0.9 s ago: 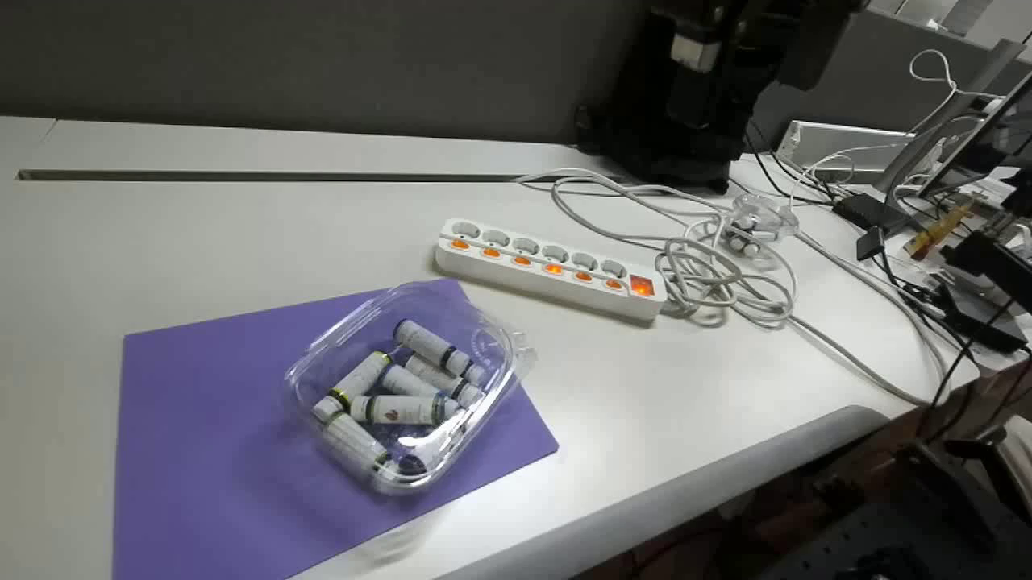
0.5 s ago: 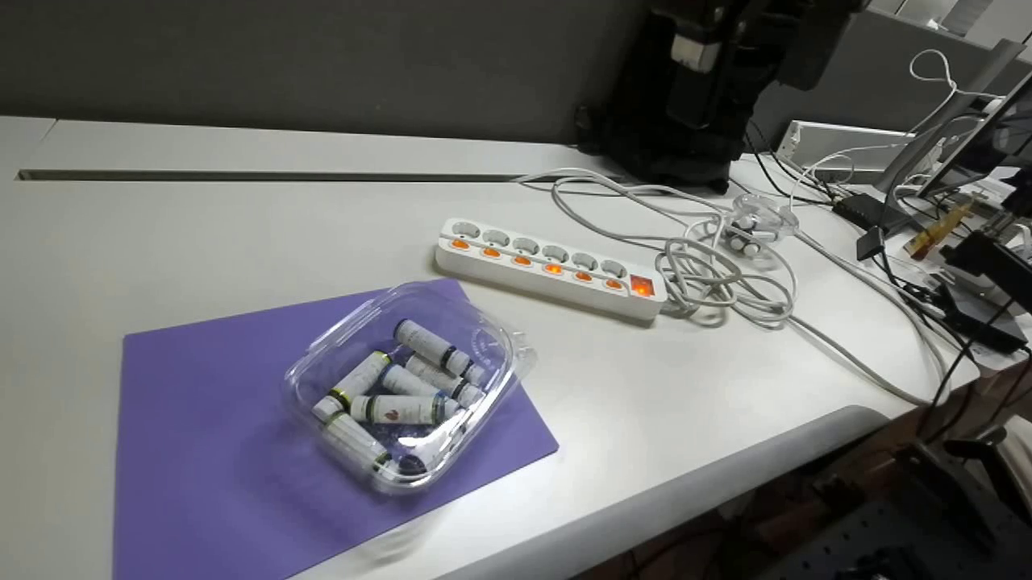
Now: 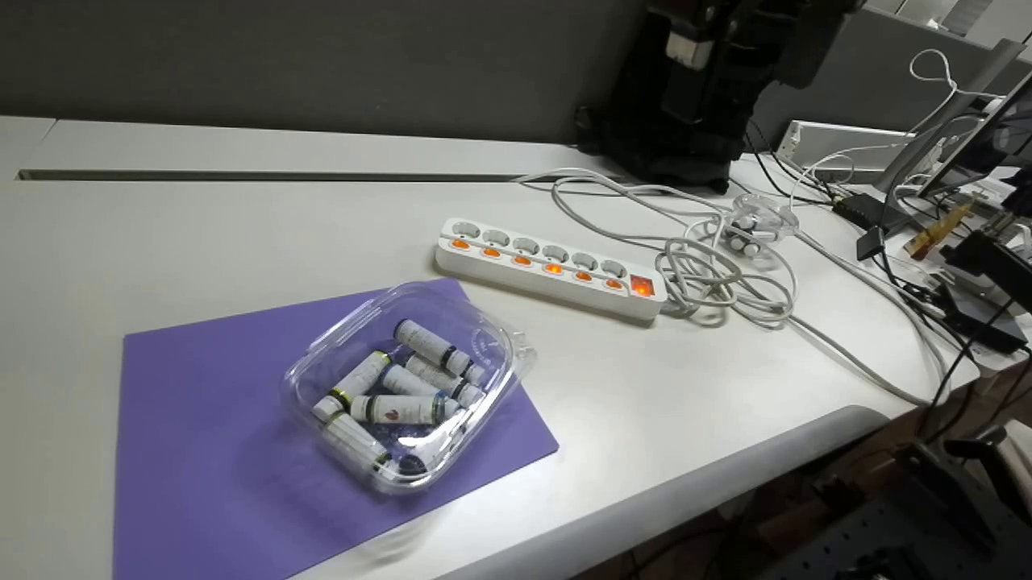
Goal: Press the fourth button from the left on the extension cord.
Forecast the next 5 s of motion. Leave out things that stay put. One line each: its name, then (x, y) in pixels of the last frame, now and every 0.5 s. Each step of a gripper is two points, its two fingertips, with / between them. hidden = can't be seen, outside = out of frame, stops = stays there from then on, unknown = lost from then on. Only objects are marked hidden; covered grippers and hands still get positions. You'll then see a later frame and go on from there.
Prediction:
black two-finger robot gripper: (682, 119)/(792, 84) (688, 139)/(784, 132) (655, 166)/(718, 162) (620, 193)/(648, 191) (577, 213)/(585, 216) (564, 219)/(572, 222) (552, 227)/(560, 230) (539, 242)/(547, 245) (542, 251)/(550, 255) (551, 260)/(559, 263) (550, 262)/(558, 265)

